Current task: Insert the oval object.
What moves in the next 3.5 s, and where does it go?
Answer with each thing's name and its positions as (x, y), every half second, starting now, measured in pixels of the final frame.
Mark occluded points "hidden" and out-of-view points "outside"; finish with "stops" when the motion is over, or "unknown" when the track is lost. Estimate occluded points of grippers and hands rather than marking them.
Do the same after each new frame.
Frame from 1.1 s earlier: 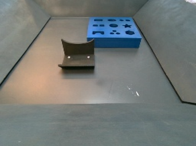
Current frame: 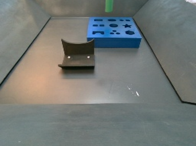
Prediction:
green oval peg: (109, 4) (110, 5) (111, 6) (112, 7) (113, 8) (113, 9) (113, 9) (113, 11)

